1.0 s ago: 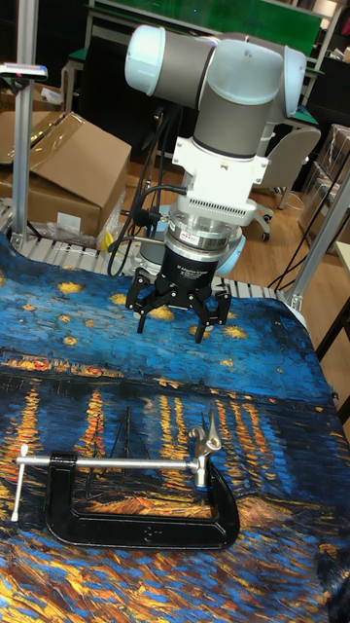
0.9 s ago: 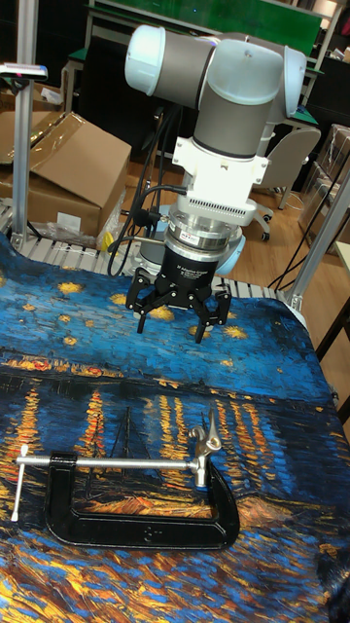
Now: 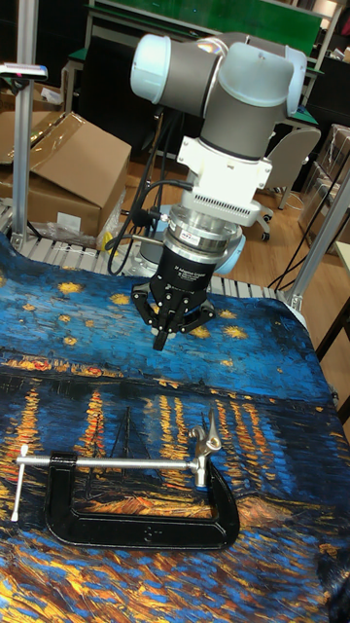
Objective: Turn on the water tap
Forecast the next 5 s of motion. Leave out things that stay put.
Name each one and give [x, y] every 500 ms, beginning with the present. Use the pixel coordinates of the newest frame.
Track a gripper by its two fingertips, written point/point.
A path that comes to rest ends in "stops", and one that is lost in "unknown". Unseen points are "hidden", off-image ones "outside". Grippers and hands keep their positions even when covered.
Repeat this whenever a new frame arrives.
black two-finger gripper: [155, 349]/[160, 350] [156, 349]/[160, 350] [156, 349]/[160, 350] [167, 353]/[171, 354] [188, 367]/[192, 368] [212, 387]/[216, 388] [223, 399]/[227, 400] [225, 403]/[230, 404] [226, 399]/[230, 400] [233, 395]/[237, 396] [229, 405]/[233, 406]

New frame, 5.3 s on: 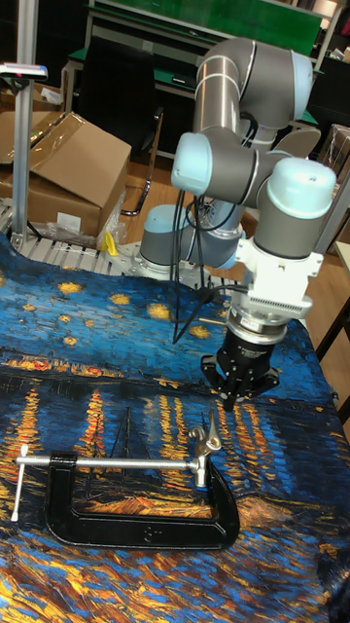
silver water tap: [205, 448] [205, 448] [205, 448] [204, 448] [204, 449] [204, 452] [204, 457] [205, 463] stops
black C-clamp: [133, 506] [133, 506] [133, 506] [133, 506] [133, 506] [133, 507] [132, 511] [131, 515] stops
black two-finger gripper: [226, 411]/[230, 412] [218, 411]/[222, 412] [212, 413]/[216, 414] [206, 416]/[211, 417] [201, 418]/[205, 420] [195, 428]/[199, 429] [192, 436]/[196, 437] [188, 444]/[193, 445] [179, 418]/[183, 419] [169, 391]/[174, 392] [163, 382]/[168, 383]

